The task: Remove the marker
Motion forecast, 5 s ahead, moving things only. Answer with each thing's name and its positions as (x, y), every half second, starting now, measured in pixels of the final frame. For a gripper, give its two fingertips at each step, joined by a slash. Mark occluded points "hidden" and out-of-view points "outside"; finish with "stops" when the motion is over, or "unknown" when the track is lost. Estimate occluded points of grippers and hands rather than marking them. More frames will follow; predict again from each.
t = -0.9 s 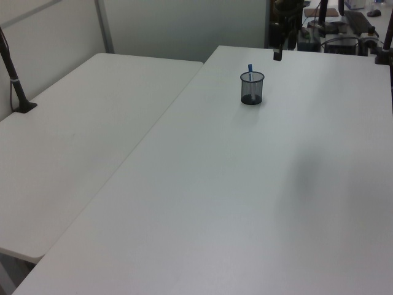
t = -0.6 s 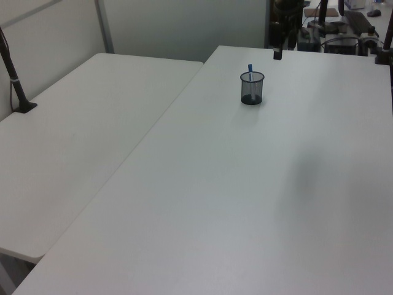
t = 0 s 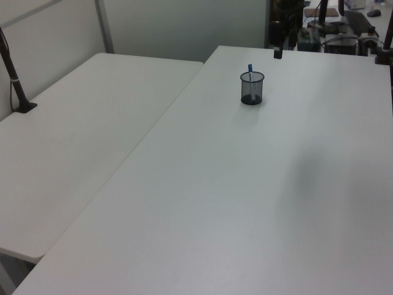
blue and white marker: (252, 82) (252, 82) (252, 82) (252, 82) (252, 82) (252, 82) (252, 82) (252, 81) (252, 79) (248, 60) (235, 58)
gripper: (292, 46)/(278, 57) (283, 39)/(267, 47) (271, 42)/(254, 49) (262, 54)/(245, 60) (256, 64)/(243, 69) (253, 66)/(244, 70) (251, 67)/(245, 69) (249, 65)/(245, 67) (248, 63)/(245, 64) (245, 45)/(242, 46) (234, 26)/(231, 26)

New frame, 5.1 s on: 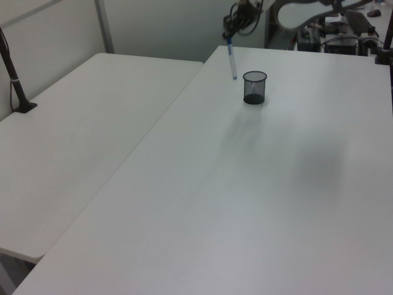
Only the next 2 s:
blue and white marker: (232, 59) (233, 98) (229, 138) stops
gripper: (229, 35)/(225, 36) (217, 80)/(214, 81) (225, 111)/(220, 114) (238, 102)/(223, 113) (275, 60)/(264, 73)

